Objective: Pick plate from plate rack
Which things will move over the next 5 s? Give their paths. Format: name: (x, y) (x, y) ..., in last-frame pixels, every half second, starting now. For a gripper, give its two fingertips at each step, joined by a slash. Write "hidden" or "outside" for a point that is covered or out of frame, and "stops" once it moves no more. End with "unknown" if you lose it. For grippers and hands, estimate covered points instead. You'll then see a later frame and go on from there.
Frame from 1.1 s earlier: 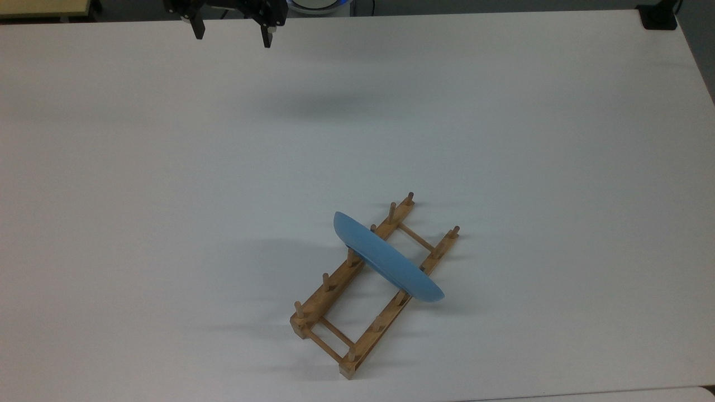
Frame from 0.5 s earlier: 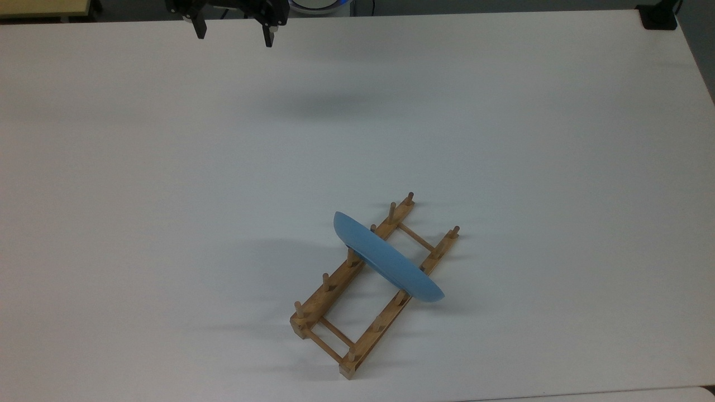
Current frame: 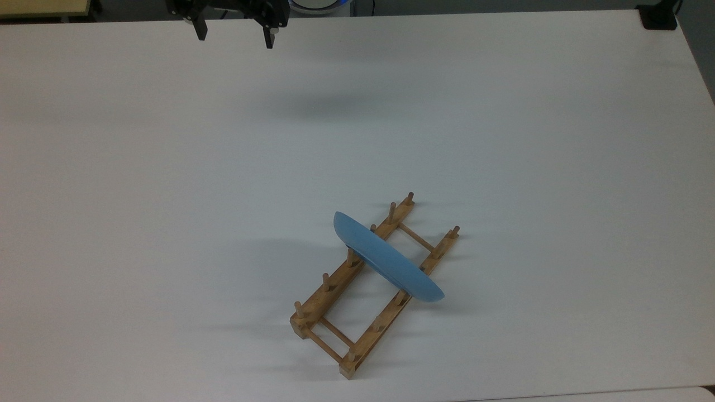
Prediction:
gripper: (207, 38)/(268, 46) (207, 38)/(268, 46) (204, 38)/(265, 46) (214, 59)/(275, 66) (259, 96)/(325, 99) (312, 164)/(366, 170) (329, 196)/(366, 201) (337, 211)/(370, 216) (343, 225)/(367, 228) (349, 228)/(358, 229) (350, 228)/(355, 229)

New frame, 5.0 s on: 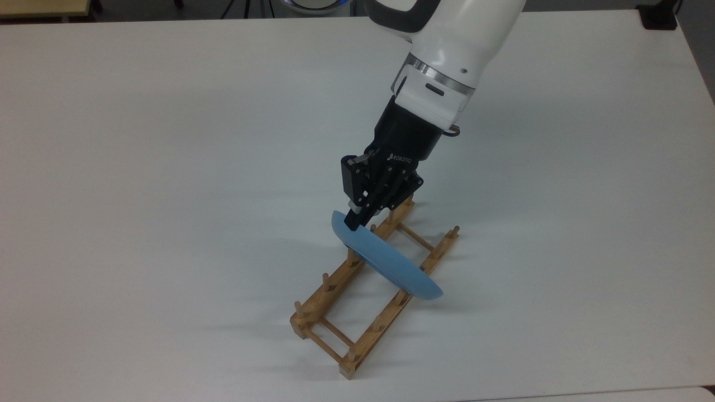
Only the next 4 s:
blue plate: (385, 257) (384, 253) (378, 240) (354, 215) (318, 173) (269, 143) (256, 155) stops
gripper: (350, 228)/(355, 229) (346, 224)/(351, 225) (328, 199)/(333, 201) (295, 167)/(301, 169) (246, 143)/(251, 143) (203, 134)/(207, 133) (201, 162)/(204, 161) (191, 168)/(207, 165) (180, 153)/(231, 153)

